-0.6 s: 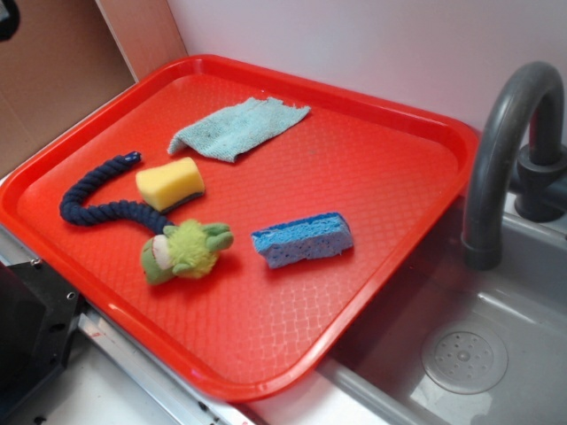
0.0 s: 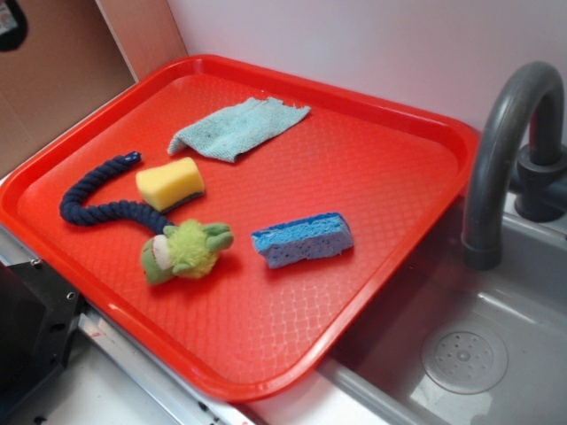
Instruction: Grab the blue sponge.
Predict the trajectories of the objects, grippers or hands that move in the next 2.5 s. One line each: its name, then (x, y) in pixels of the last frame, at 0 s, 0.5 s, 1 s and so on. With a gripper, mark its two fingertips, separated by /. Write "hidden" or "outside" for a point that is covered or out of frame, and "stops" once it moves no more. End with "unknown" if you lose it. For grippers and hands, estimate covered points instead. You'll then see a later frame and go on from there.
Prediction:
robot's right gripper: outside/(14, 45) (128, 53)/(148, 96) (215, 109)/(234, 159) (264, 175)/(287, 228) (294, 225)/(308, 279) (296, 238)/(305, 268)

